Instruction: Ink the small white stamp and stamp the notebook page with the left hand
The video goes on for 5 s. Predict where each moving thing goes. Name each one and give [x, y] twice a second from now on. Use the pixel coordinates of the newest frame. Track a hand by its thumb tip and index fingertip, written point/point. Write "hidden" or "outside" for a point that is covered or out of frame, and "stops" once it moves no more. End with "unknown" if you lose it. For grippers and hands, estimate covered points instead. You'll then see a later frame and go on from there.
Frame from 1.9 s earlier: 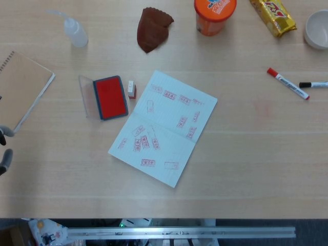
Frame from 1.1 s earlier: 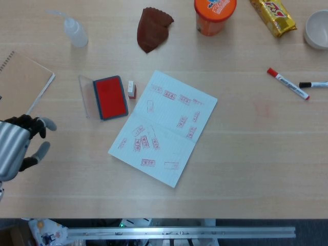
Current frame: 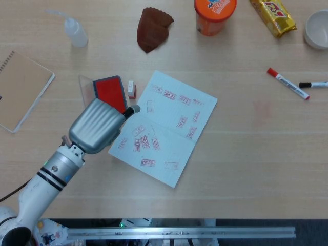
five-fingered robot hand: [118, 132]/[138, 109] [132, 117]/[151, 96] [140, 102]/[155, 83] [138, 97]/[150, 79] [135, 94]/[145, 78] [137, 95]/[146, 80] [140, 95]/[149, 81] [138, 94]/[147, 80] [135, 92]/[143, 80] [132, 92]/[139, 80] [130, 93]/[134, 83]

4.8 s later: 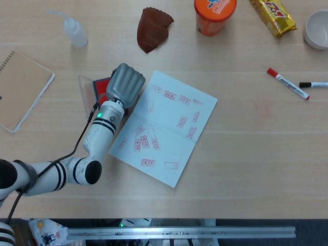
five-fingered robot hand: [130, 93]/[135, 83] [129, 93]/[132, 84] [131, 94]/[134, 85] [131, 94]/[134, 85] [132, 94]/[135, 85] [131, 93]/[135, 84] [129, 90]/[133, 81] [119, 88]/[123, 78] [107, 88]/[110, 78] stops

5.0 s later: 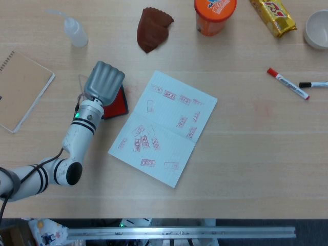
five-fingered robot hand: [108, 90]/[111, 80] [125, 101]/[131, 92] [153, 128]/[160, 121] [162, 137]/[168, 130] [162, 136]/[169, 129] [162, 138]/[169, 131] [161, 137]/[168, 130] [161, 137]/[167, 130] [157, 124]/[164, 117] [147, 117]/[154, 110] [152, 120]/[159, 113]

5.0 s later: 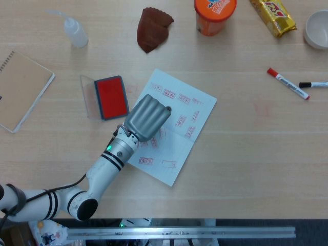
five-fingered robot hand: [152, 120]/[159, 113] [144, 115]/[151, 108] [137, 118]/[143, 111] [134, 120]/[141, 112] [132, 121]/[139, 114] [132, 121]/[138, 114] [131, 120]/[138, 112] [120, 119]/[127, 111] [112, 126]/[119, 118] [103, 129]/[110, 121] [97, 131]/[104, 123]

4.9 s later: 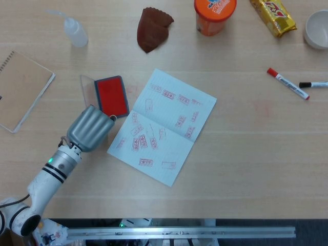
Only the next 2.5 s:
five-fingered robot hand: [98, 131]/[105, 123] [93, 132]/[100, 124] [90, 134]/[99, 124] [88, 135]/[101, 122] [78, 130]/[90, 113] [37, 119]/[43, 102]

